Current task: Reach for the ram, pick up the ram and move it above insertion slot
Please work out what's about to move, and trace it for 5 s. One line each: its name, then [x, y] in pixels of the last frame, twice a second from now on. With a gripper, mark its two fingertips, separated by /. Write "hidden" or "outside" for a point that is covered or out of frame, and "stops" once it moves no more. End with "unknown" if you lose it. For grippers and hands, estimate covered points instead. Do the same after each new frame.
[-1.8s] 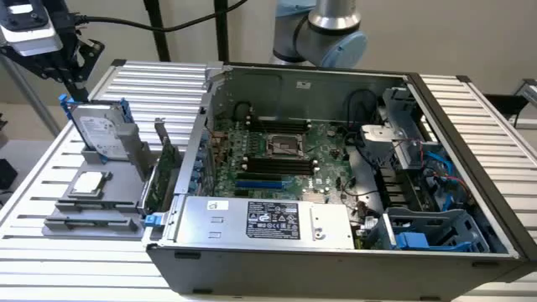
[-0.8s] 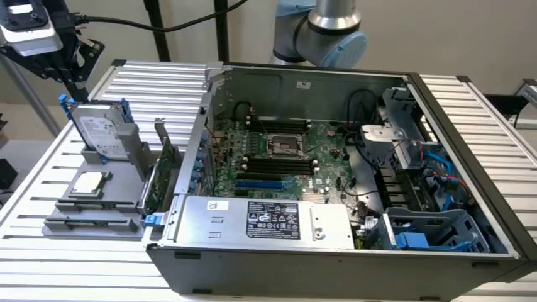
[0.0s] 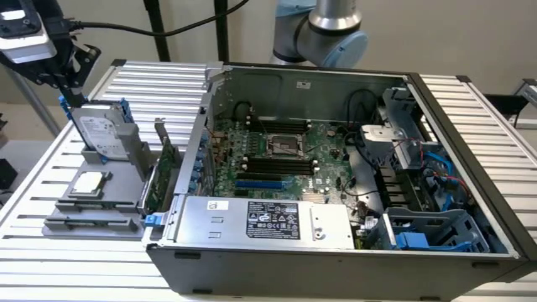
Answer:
gripper: [80, 104]/[80, 104] [74, 115]/[74, 115] [69, 128]/[69, 128] [63, 141]/[63, 141] [59, 153]/[58, 153] stops

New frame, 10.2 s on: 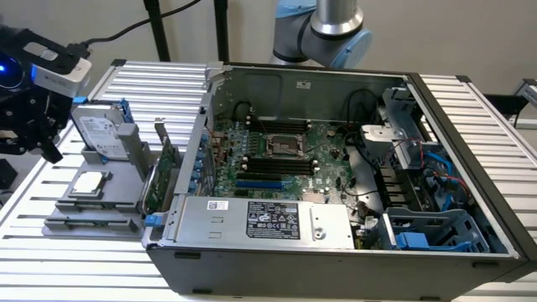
gripper: [56, 158]/[55, 158] [55, 159]/[55, 159] [56, 160]/[55, 160] [56, 161]/[56, 161] [56, 162]/[56, 162] [57, 164]/[57, 164] [59, 165]/[59, 166] [60, 165]/[60, 166] [63, 161]/[57, 170] [66, 162]/[57, 176] [69, 166]/[60, 180]

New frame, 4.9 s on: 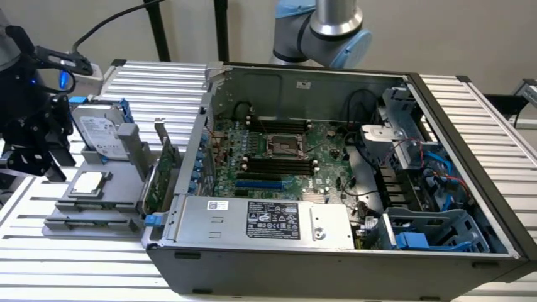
gripper: [68, 165]/[60, 179] [71, 169]/[62, 183] [74, 173]/[65, 187] [75, 178]/[66, 192] [77, 182]/[69, 196] [79, 186]/[71, 200] [81, 190]/[73, 205] [83, 195]/[75, 209] [84, 199]/[76, 213] [86, 203]/[78, 217] [87, 207]/[80, 221]

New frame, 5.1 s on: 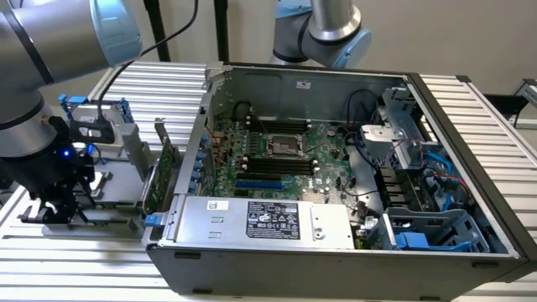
gripper: [88, 208]/[80, 222] [89, 212]/[82, 226] [91, 215]/[83, 230] [93, 215]/[86, 229] [96, 215]/[89, 229] [95, 218]/[91, 227] [94, 220]/[91, 226] stops

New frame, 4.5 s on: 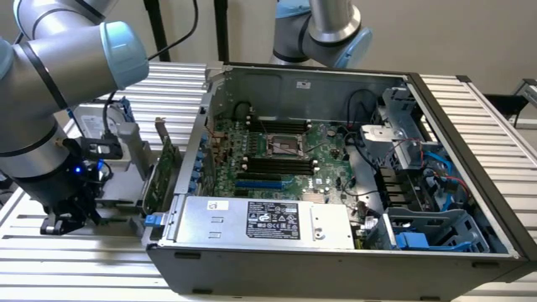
green RAM stick: [89, 223] [88, 222] [87, 221] [86, 219] [84, 213] [83, 206] [81, 198] [80, 191] [86, 182] [94, 173] [102, 164]
gripper: [92, 222]/[91, 224] [92, 222]/[91, 224] [91, 222]/[91, 224] [90, 220]/[89, 222] [85, 214]/[84, 216] [81, 207]/[80, 209] [80, 199]/[79, 201] [84, 191]/[83, 193] [89, 182]/[88, 184] [95, 172]/[94, 174] [103, 162]/[102, 164]

